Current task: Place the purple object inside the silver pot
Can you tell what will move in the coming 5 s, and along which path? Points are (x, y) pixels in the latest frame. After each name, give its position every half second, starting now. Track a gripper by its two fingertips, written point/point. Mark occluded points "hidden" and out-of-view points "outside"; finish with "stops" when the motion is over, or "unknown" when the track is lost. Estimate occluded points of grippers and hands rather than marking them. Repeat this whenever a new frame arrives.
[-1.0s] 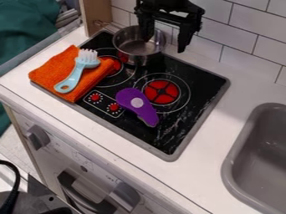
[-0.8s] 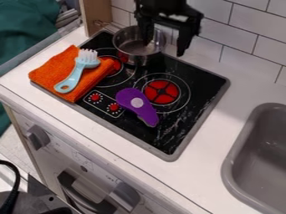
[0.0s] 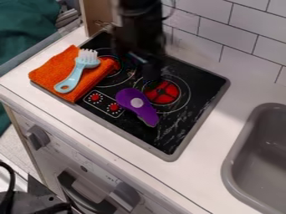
purple toy eggplant: (138, 105) (136, 107) (135, 109) (145, 105) (148, 103) (151, 95) (159, 65) (167, 35) (157, 24) (152, 17) (146, 18)
black robot gripper: (124, 74)/(151, 88) (126, 92)/(131, 112) (130, 99)/(130, 118) (142, 99)/(147, 114) (142, 98)/(153, 112) (144, 93)/(158, 105) (152, 66)/(164, 75) (160, 40)/(171, 45) (147, 30)/(158, 35) (141, 24)/(151, 28) (136, 24)/(145, 29)

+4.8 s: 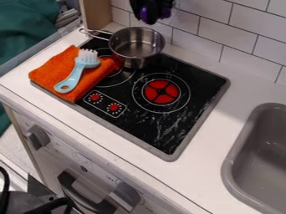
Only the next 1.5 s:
purple toy eggplant: (153, 13) (138, 25) (131, 37) (126, 46)
black robot gripper: (142, 20)/(152, 25) (129, 26)/(140, 31) (124, 18)/(146, 26) (120, 11)/(151, 21)

